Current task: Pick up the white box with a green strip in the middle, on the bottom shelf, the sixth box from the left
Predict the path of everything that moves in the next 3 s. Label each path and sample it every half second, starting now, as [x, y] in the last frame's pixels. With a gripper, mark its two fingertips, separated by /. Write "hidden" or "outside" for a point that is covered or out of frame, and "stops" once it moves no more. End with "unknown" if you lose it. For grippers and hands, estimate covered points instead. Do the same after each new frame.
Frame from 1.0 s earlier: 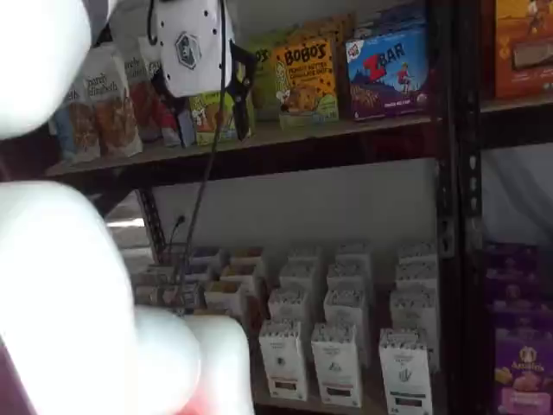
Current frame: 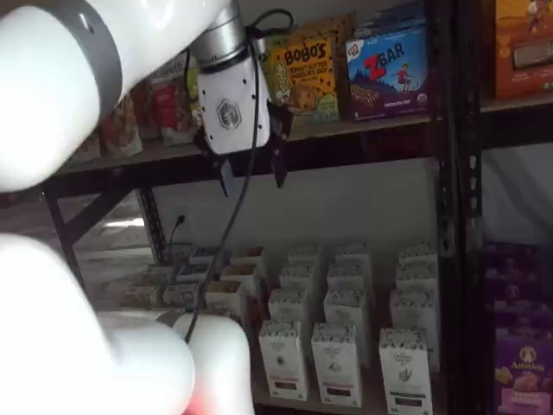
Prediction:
gripper: [232, 184]/[279, 176] [263, 234]/[308, 230] [288, 276]/[332, 274] [305, 307]/[346, 307] [322, 327]/[362, 327] [329, 330]/[367, 330] [339, 334]/[375, 334]

